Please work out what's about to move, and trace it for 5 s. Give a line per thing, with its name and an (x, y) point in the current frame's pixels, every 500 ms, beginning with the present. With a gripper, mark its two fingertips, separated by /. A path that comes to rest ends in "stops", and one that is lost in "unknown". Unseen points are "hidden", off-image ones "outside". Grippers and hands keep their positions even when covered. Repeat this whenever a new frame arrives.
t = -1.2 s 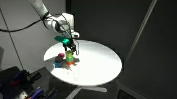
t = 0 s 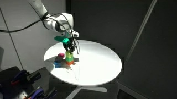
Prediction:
yellow-green cube: (69, 54) (68, 52) (66, 51) (64, 50) (61, 50) (61, 52) (60, 53) (60, 53) stops
gripper: (71, 54)/(68, 53) (71, 52)/(67, 51) (68, 50)/(64, 49) (66, 50)/(61, 49) (64, 50)/(60, 49) (63, 52)/(59, 51) (63, 52)/(58, 51) (62, 53)/(58, 52) (63, 53)/(57, 52) (64, 52)/(57, 51) (65, 49)/(58, 48)

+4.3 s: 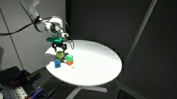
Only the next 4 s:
gripper: (64, 53)/(56, 52) (65, 50)/(57, 49) (65, 47)/(57, 46) (62, 47)/(55, 45) (58, 44)/(50, 42) (57, 40)/(49, 38) (58, 37)/(51, 35) stops

